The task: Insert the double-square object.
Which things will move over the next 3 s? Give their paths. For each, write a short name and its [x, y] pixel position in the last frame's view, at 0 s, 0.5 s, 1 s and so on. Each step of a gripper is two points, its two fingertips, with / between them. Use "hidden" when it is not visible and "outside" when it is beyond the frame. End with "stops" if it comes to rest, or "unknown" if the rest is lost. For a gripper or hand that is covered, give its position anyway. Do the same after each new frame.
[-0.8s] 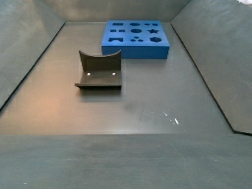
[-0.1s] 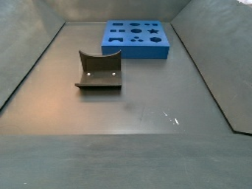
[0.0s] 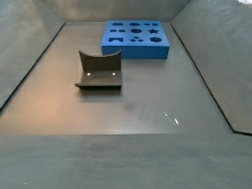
purple double-square peg: hidden [129, 0] [128, 6] [123, 11] [118, 16] [117, 18] [117, 24]
robot gripper: outside outside outside outside [119, 13]/[119, 10] [117, 16]/[117, 14] [117, 24]/[117, 22]

